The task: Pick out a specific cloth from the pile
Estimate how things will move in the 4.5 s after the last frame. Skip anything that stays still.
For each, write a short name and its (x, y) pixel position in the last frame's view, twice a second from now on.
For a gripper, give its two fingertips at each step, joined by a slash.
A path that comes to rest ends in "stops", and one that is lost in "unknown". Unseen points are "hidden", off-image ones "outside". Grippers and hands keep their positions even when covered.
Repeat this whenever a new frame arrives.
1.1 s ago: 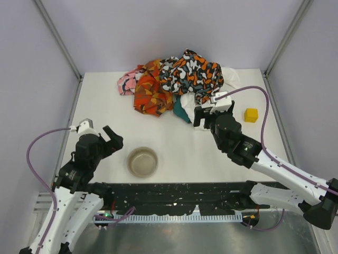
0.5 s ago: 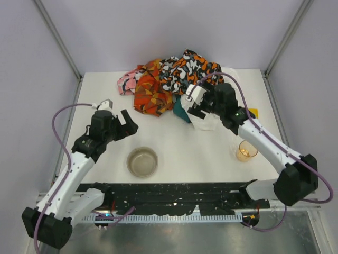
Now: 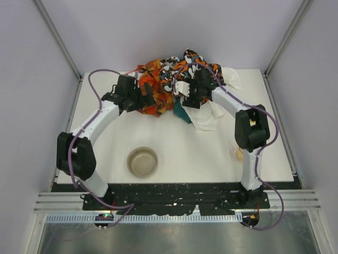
grey cloth: hidden hidden hidden (176, 82) (179, 82) (162, 73) (107, 91) (73, 129) (91, 138) (90, 146)
black, orange and white camouflage cloth: (191, 75) (191, 70) (191, 64) (195, 63) (197, 64) (195, 68) (195, 72) (195, 74) stops
orange camouflage cloth: (153, 89) (155, 91) (156, 93) (156, 93) (156, 93) (151, 94) (144, 94) stops
white cloth: (208, 102) (209, 97) (206, 92) (207, 91) (209, 92) (210, 94) stops
teal cloth: (182, 108) (183, 99) (183, 88) (188, 84) (192, 85) (186, 91) (183, 96) stops
left gripper: (146, 83)/(154, 102) (158, 74)/(166, 92) (167, 69)/(174, 86) (171, 72)/(175, 83) (173, 72)/(175, 76) (143, 48)/(144, 53) (81, 37)/(82, 44) (70, 73)/(73, 78) (99, 105)/(103, 112) (101, 121)/(110, 134)
right gripper: (183, 104)/(198, 108) (187, 89)/(193, 93) (191, 76)/(195, 80) (201, 72)/(203, 76) (206, 73)/(208, 76) (194, 78)/(198, 82) (188, 84)/(193, 89) (189, 83)/(195, 92) (197, 92)/(206, 103) (215, 122)/(225, 126)

